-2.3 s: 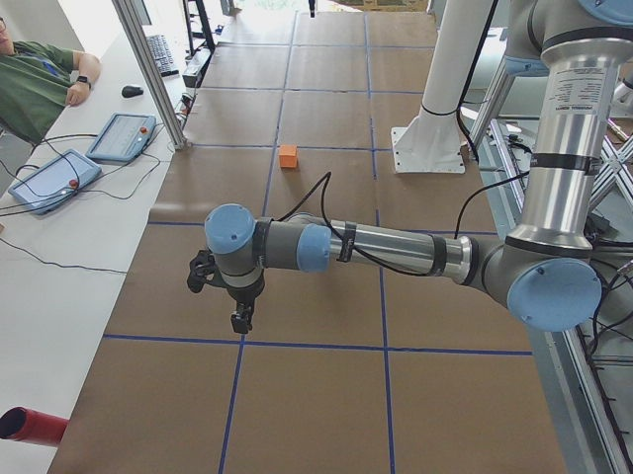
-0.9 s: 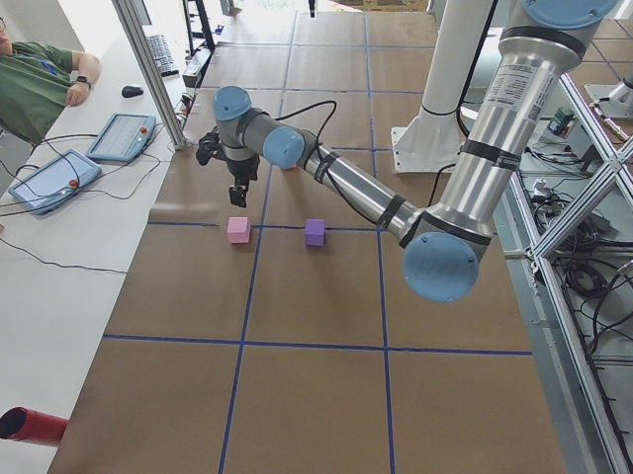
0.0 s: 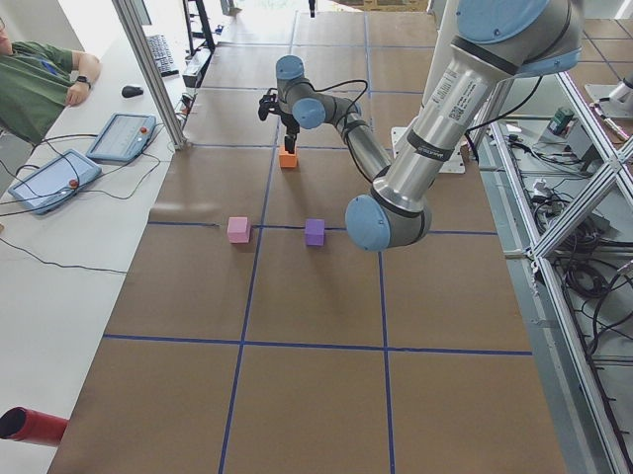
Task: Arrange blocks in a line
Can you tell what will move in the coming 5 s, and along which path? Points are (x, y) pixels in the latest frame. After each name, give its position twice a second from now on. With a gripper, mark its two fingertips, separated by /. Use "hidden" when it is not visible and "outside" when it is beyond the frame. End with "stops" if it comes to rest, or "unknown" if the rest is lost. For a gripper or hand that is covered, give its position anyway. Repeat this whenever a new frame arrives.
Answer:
orange block: (288, 156) (288, 156) (288, 156) (288, 156) (288, 156) (288, 156) (288, 156) (286, 148) (280, 163) (272, 188) (273, 202)
robot's left gripper: (292, 154)/(297, 134) (291, 152)/(295, 134) (286, 152)/(289, 136) (285, 156)/(288, 141) (289, 160)/(292, 146) (289, 163)/(292, 149) (288, 164)/(291, 150) (286, 155)/(287, 146) (289, 164)/(289, 154) (274, 194)/(276, 184) (269, 219)/(272, 209)

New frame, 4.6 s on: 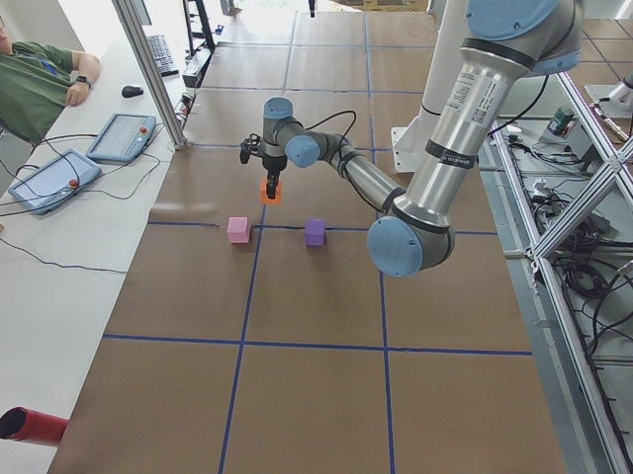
orange block: (271, 192) (273, 204) (275, 216) (277, 228) (282, 224) (283, 227) stops
robot's left gripper: (272, 198)/(274, 188) (269, 222)/(272, 211) (275, 230)/(277, 218) (278, 235)/(280, 223) (283, 232)/(285, 220) (281, 235)/(286, 216) (274, 230)/(278, 209) (256, 213)/(263, 191) (226, 238)/(243, 216) (217, 315)/(234, 285) (238, 355)/(255, 322)

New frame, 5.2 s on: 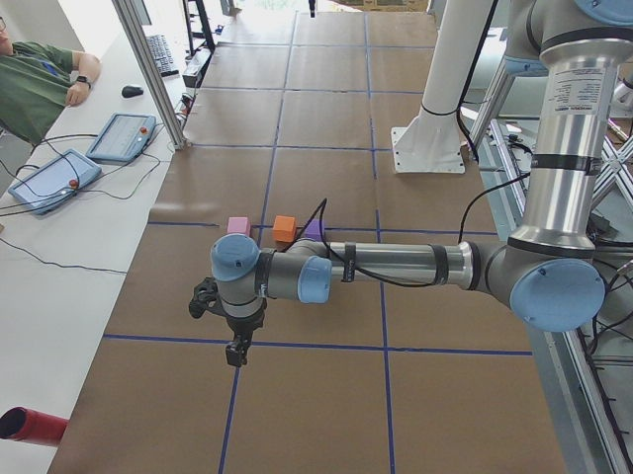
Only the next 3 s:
robot's left gripper: (243, 360)/(258, 327) (266, 366)/(275, 330) (267, 354)/(276, 318) (265, 351)/(273, 316) stops

